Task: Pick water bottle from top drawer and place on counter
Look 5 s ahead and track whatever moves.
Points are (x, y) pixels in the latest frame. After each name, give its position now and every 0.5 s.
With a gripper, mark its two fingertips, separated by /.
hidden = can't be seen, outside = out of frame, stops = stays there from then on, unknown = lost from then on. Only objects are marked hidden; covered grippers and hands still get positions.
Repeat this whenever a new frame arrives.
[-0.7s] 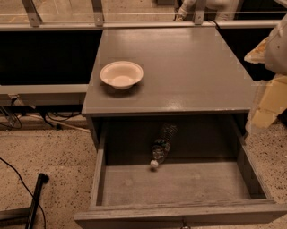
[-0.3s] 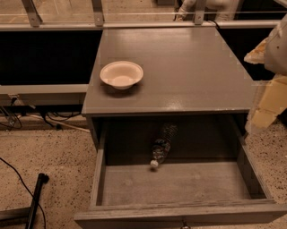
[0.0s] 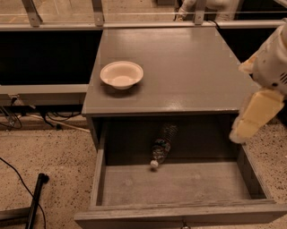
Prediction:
robot gripper with yellow fingers: (235, 138)/(240, 68) (200, 162)/(231, 96) (187, 169)/(230, 112) (186, 174)/(233, 131) (186, 174)/(234, 148) (184, 168)/(232, 151) (180, 165)/(226, 151) (174, 153)/(215, 148) (172, 148)/(207, 147) (167, 144)/(199, 146) (162, 141)/(191, 144)

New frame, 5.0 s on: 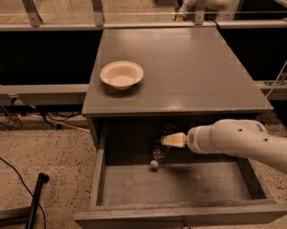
clear plastic water bottle: (164, 144) (164, 144) (163, 145) (164, 146) (165, 150) (165, 144) (181, 150) (206, 159) (228, 159) (232, 129) (223, 93)
robot gripper with yellow fingers: (162, 141)/(191, 144) (157, 138)/(182, 143) (153, 139)/(170, 145) (153, 142)/(161, 148) (155, 146)/(159, 151) (155, 141)/(158, 147) (172, 146)/(174, 153) (196, 155)/(197, 161) (217, 157)/(218, 164) (221, 127)/(222, 134) (213, 93)/(214, 99)

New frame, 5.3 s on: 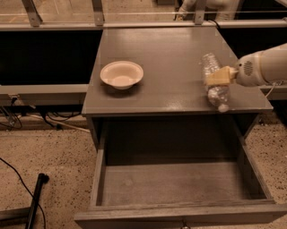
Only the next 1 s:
clear plastic water bottle: (215, 81) (201, 77) (197, 76)
robot gripper with yellow fingers: (205, 81)/(207, 87) (193, 76)/(196, 82) (188, 74)/(191, 81)

